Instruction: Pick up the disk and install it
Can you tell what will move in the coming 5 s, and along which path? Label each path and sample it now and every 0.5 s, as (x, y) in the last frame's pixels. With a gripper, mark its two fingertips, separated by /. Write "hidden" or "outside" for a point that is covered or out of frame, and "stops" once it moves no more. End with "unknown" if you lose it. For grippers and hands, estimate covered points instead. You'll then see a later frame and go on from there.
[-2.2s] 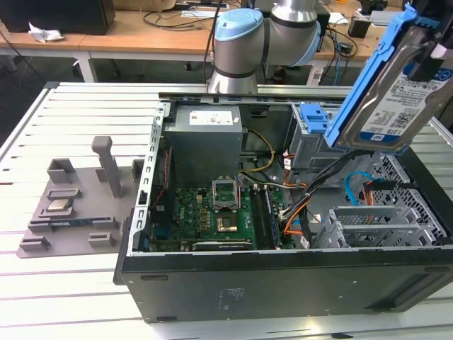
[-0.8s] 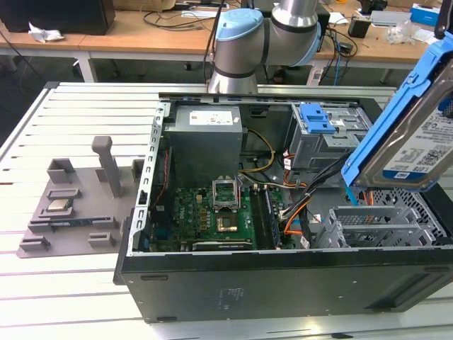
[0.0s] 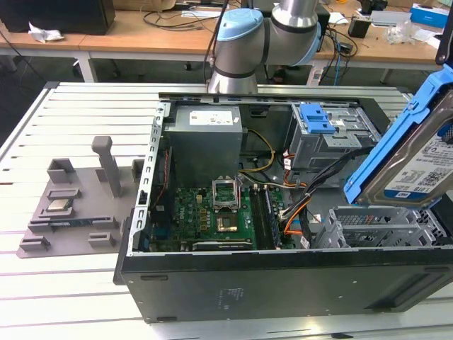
hard disk in blue caddy: (419, 140) (415, 150) (412, 159) (406, 163) (407, 164) (404, 170) (399, 178) (394, 186) (389, 193) (384, 200) (374, 216)
black two-finger gripper: (452, 138)/(446, 127) (448, 148)/(441, 137) (443, 157)/(437, 147) (432, 162)/(426, 152) (433, 163)/(427, 153) (429, 169)/(423, 159) (422, 178)/(416, 168) (415, 185)/(410, 175) (409, 191)/(403, 182) (402, 198)/(397, 189) (396, 201)/(387, 186)

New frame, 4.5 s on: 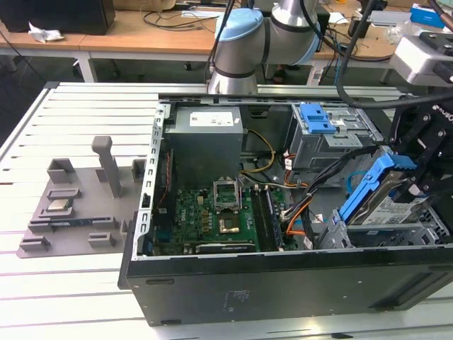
hard disk in blue caddy: (384, 200) (374, 216) (368, 226) stops
black two-finger gripper: (402, 198)/(397, 189) (396, 201)/(387, 186) (390, 201)/(382, 186) (388, 197)/(383, 189) (391, 193)/(388, 188) (403, 187)/(400, 183) (396, 180)/(393, 176) (391, 182)/(386, 174) (385, 185)/(380, 175) (379, 186)/(375, 178) (378, 186)/(375, 181)

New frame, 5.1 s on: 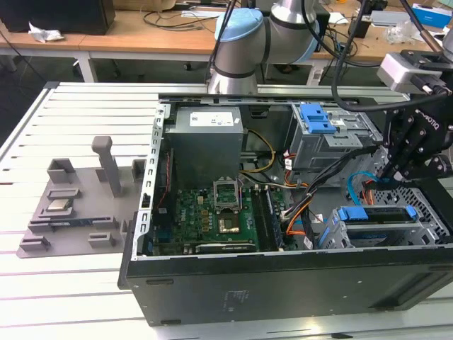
black power connector with orange wires: (371, 187) (378, 193) (383, 197) (386, 202) stops
black two-finger gripper: (377, 186)/(374, 181) (385, 196)/(383, 192) (390, 203)/(387, 199) (391, 208)/(389, 203) (392, 208)/(389, 203) (392, 208)/(389, 204) (392, 208)/(389, 204) (392, 208)/(389, 204) (392, 209)/(389, 205) (394, 206)/(391, 201) (399, 195)/(396, 189)

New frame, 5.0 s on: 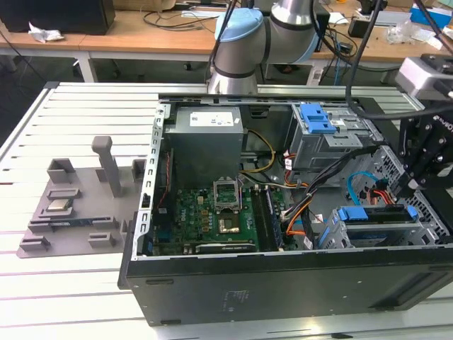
black two-finger gripper: (399, 195)/(396, 189) (401, 192)/(398, 186) (405, 192)/(399, 183) (405, 193)/(396, 179) (399, 192)/(389, 176) (389, 192)/(380, 176) (383, 192)/(375, 180) (381, 195)/(377, 188) (380, 198)/(377, 193) (379, 201)/(377, 196) (379, 204)/(376, 199)

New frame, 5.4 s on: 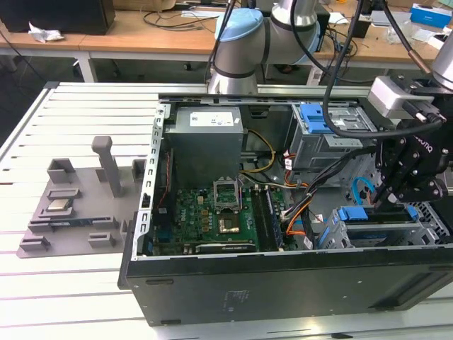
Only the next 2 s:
black two-finger gripper: (379, 207)/(376, 202) (378, 208)/(375, 203) (379, 210)/(375, 201) (382, 204)/(378, 194) (387, 193)/(382, 184)

